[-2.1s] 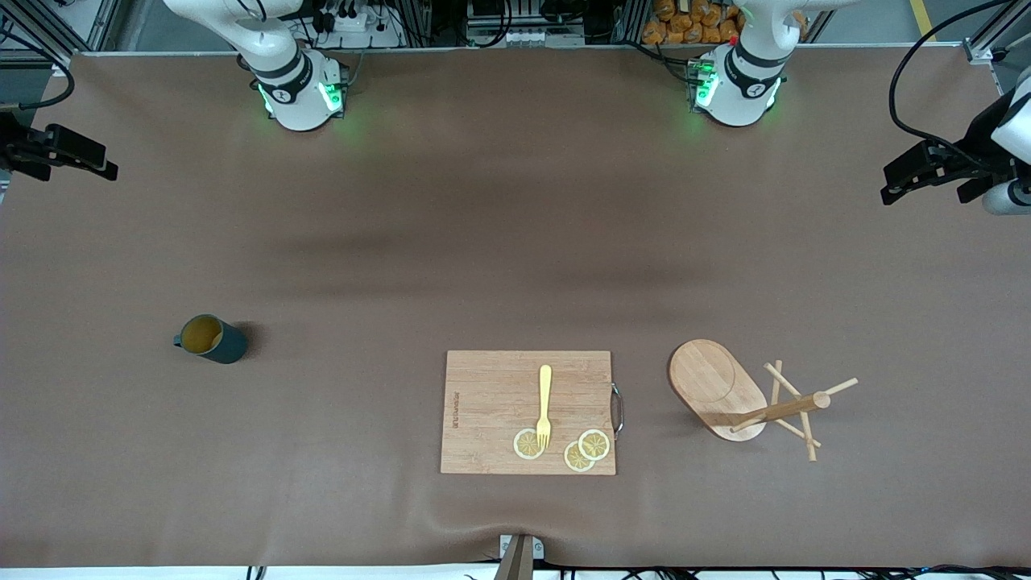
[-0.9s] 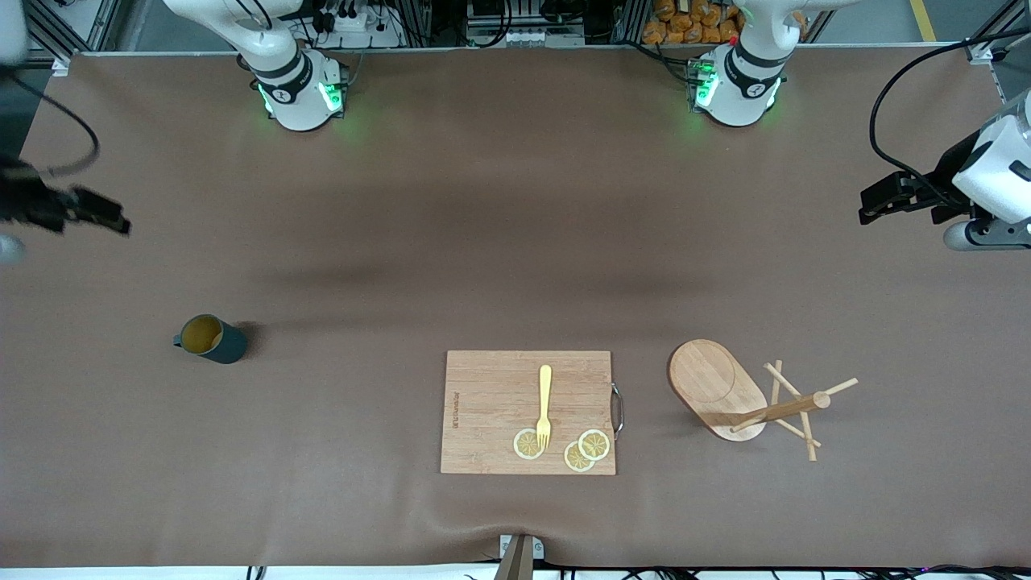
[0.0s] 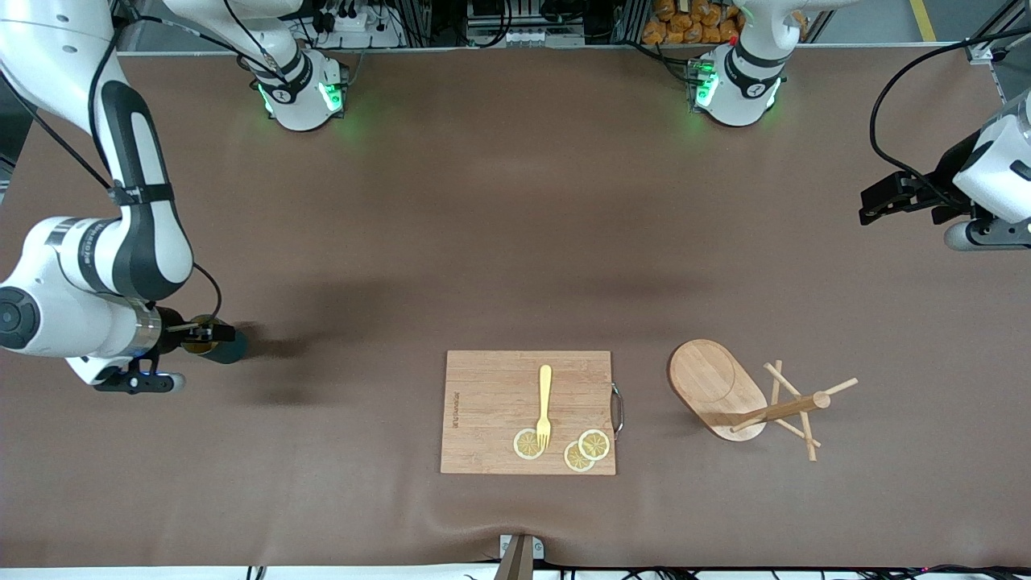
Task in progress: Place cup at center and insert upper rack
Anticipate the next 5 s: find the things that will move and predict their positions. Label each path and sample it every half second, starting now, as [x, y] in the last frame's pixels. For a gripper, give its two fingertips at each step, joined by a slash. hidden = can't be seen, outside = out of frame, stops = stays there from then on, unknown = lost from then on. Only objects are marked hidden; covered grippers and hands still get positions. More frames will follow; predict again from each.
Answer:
dark teal mug: [213, 338] [213, 338] [213, 338] [213, 338] [217, 340] [253, 336] hidden hidden hidden hidden hidden
robot's left gripper: [863, 220]/[930, 219] [860, 219]/[927, 219] [857, 219]/[924, 219] [857, 219]/[924, 219] [856, 219]/[923, 219] [853, 219]/[920, 219] [850, 219]/[917, 219] [851, 219]/[918, 219] [849, 219]/[916, 219] [849, 219]/[916, 219] [823, 224]/[889, 227]
robot's right gripper: [188, 335]/[230, 335] [200, 337]/[240, 336] [204, 335]/[242, 334] [220, 332]/[237, 331] [225, 333]/[227, 333] [255, 333]/[257, 333] [343, 310]/[345, 311] [425, 275]/[427, 275] [497, 242]/[499, 243] [538, 229]/[540, 230] [546, 228]/[548, 229]

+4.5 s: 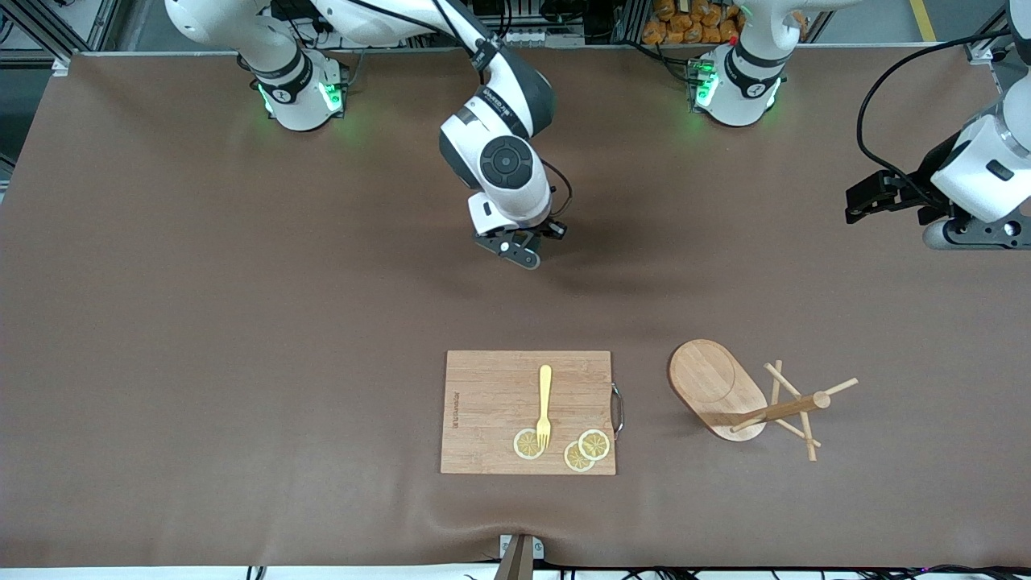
robot's left gripper: [849, 219]/[916, 219] [824, 224]/[889, 227] [816, 235]/[880, 239] [814, 238]/[878, 240] [811, 238]/[875, 240] [815, 239]/[879, 240] [814, 214]/[878, 210] [719, 196]/[778, 180] [651, 192]/[706, 168] [593, 196]/[642, 167] [558, 205]/[602, 174]
robot's right gripper: [538, 229]/[540, 230] [546, 228]/[548, 229] [547, 227]/[549, 228] [545, 229]/[547, 230] [543, 228]/[547, 230] [537, 225]/[554, 234] [536, 227]/[574, 240] [458, 220]/[509, 230] [262, 211]/[322, 215] [118, 230]/[182, 227] [16, 236]/[87, 236]

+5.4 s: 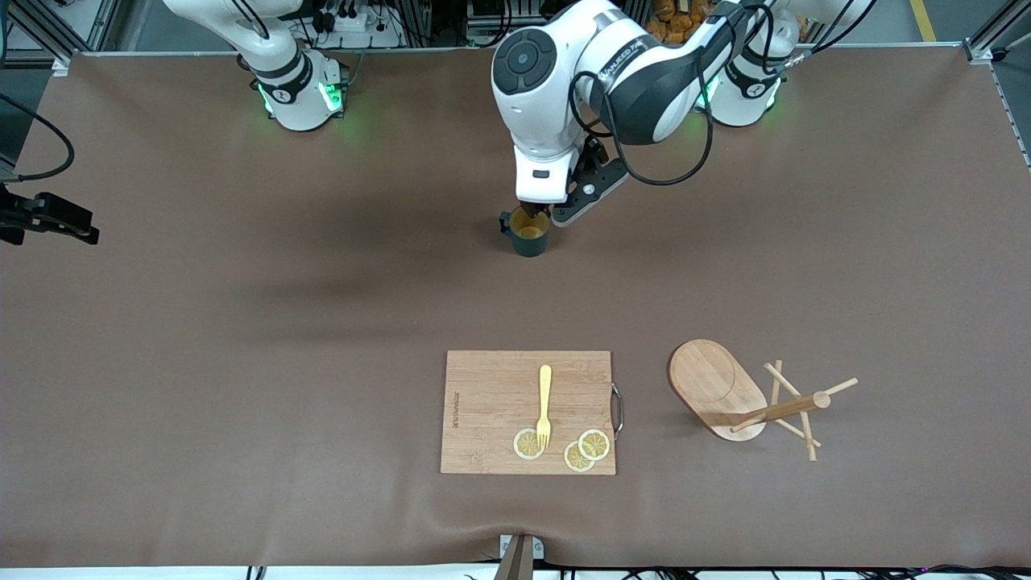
robot's left gripper: [547, 210]/[588, 178] [531, 208]/[570, 175] [516, 210]/[551, 176] [515, 224]/[541, 187] [497, 224]/[516, 187] [482, 224]/[501, 189] [487, 230]/[505, 196] [495, 236]/[509, 203] [500, 232]/[508, 213] [502, 228]/[505, 220] [495, 242]/[499, 234]
robot's right gripper: [24, 238]/[93, 237] outside/[66, 240] [13, 243]/[79, 240] [18, 243]/[83, 241] [22, 244]/[87, 241] [23, 244]/[88, 241] [25, 244]/[89, 241] [26, 244]/[90, 240] [16, 234]/[84, 229] [20, 205]/[87, 202] [25, 195]/[92, 192]

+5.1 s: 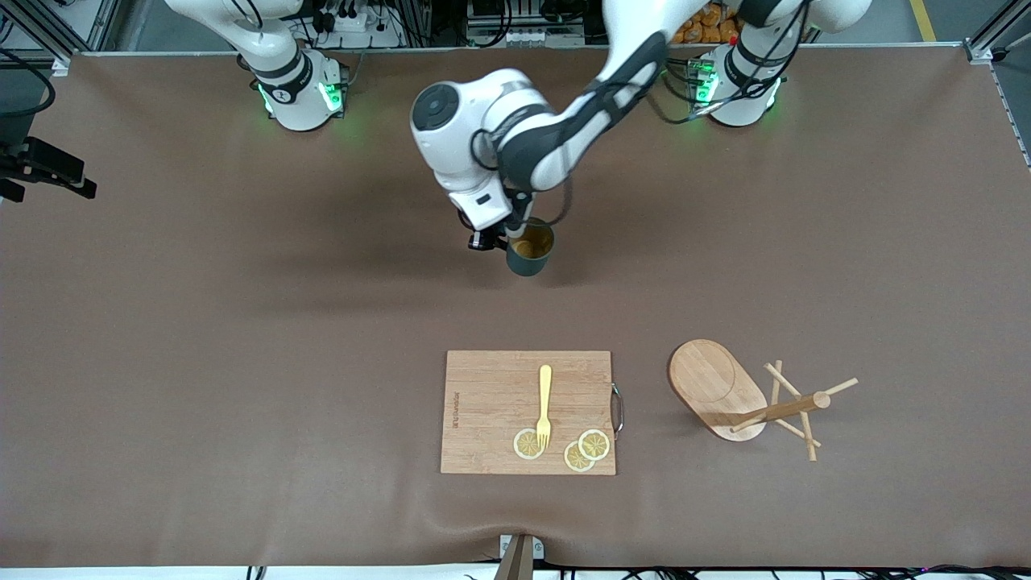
dark teal mug: [528, 248] [571, 273] [614, 299] [643, 314] [672, 323] [698, 322] [724, 319] [746, 318] [748, 321] stops
robot's left gripper: [495, 243]/[498, 234] [531, 259]/[534, 248] [571, 282]/[574, 270] [603, 294]/[608, 283] [638, 299]/[643, 287] [651, 297]/[656, 286] [687, 298]/[692, 287] [744, 289]/[747, 279] [767, 301]/[768, 290] [761, 300]/[762, 289] [755, 304]/[756, 293]
robot's right gripper: [25, 195]/[92, 192] [25, 195]/[92, 192] [17, 189]/[85, 186] [15, 174]/[84, 172] [27, 174]/[95, 174] [40, 176]/[108, 175] [35, 189]/[104, 188] [30, 194]/[100, 193] [28, 196]/[99, 195] [22, 201]/[94, 200] [13, 199]/[87, 199]

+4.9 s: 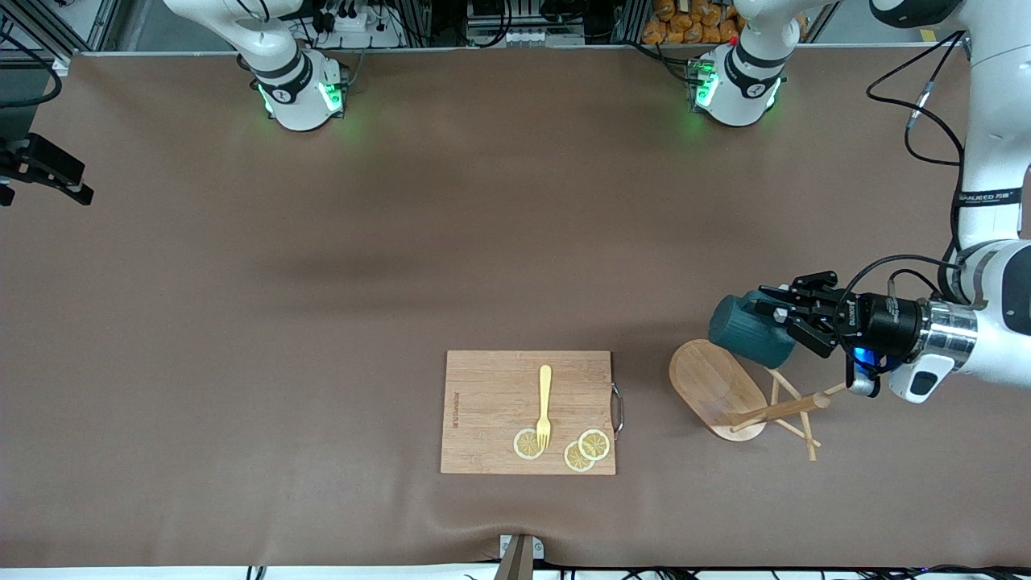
dark teal mug: [752, 327] [747, 332] [749, 336] [754, 340] [761, 345] [767, 349] [771, 354] [772, 356] [773, 357] [777, 361] [781, 364]
robot's left gripper: [756, 303]/[757, 292] [753, 307]/[754, 296] [757, 313]/[757, 302] [762, 317]/[761, 306] [770, 322]/[770, 311] [775, 325]/[774, 314] [780, 329]/[778, 319] [781, 330]/[779, 320] [782, 331]/[779, 321] [786, 333]/[783, 323] [792, 336]/[788, 326]

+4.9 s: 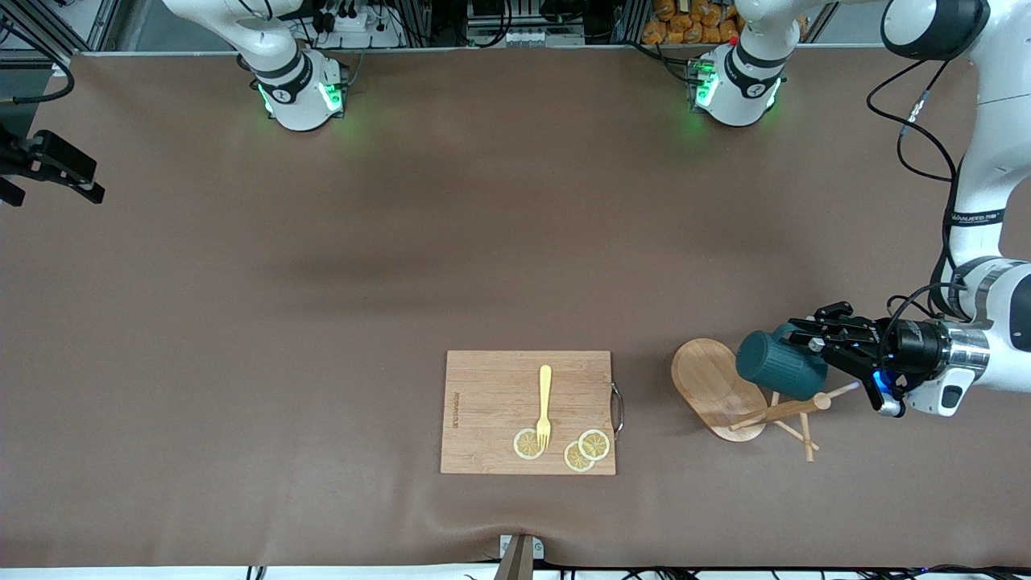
robot's left gripper: [792, 336]/[788, 326] [790, 338]/[787, 328] [790, 339]/[786, 329] [782, 342]/[779, 332] [778, 342]/[775, 332] [785, 356]/[773, 322] [795, 363]/[779, 319] [814, 364]/[793, 319] [834, 353]/[811, 309] [831, 309]/[824, 275] [813, 288]/[827, 259]

